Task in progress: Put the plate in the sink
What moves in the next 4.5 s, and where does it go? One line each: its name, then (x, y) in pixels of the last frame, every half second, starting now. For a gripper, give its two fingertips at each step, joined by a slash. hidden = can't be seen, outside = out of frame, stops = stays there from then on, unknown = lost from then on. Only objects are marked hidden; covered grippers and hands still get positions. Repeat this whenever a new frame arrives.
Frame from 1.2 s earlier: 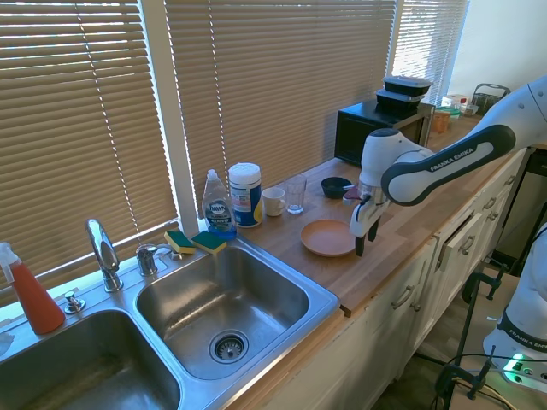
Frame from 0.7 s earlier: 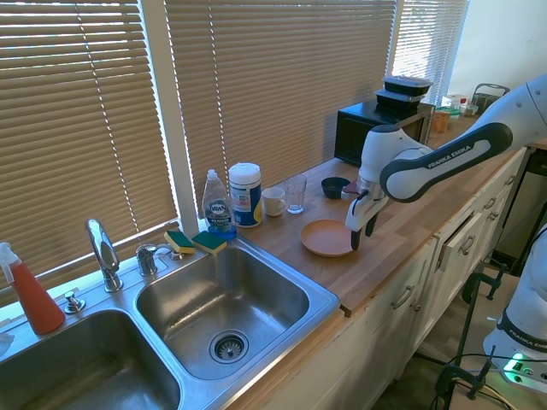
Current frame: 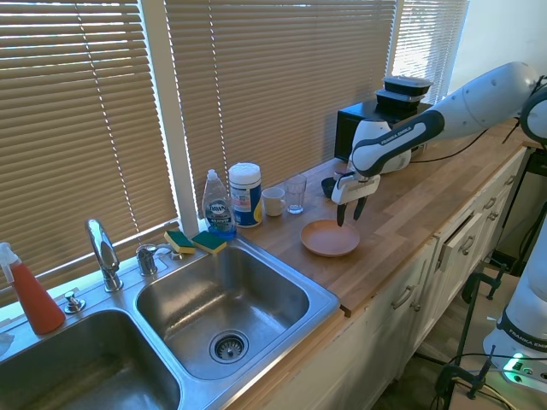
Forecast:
orange plate: (330, 237) (330, 238) (327, 240) (325, 242) (324, 242) (324, 240) (314, 230) (264, 272) (230, 325) (226, 342)
gripper: (355, 221)/(340, 228) (345, 231)/(332, 235) (343, 233)/(332, 236) (340, 236)/(335, 237) (338, 237)/(337, 237) (337, 231)/(337, 231) (325, 220)/(325, 220) (285, 249)/(285, 249) (248, 299)/(248, 299) (240, 312)/(239, 313)

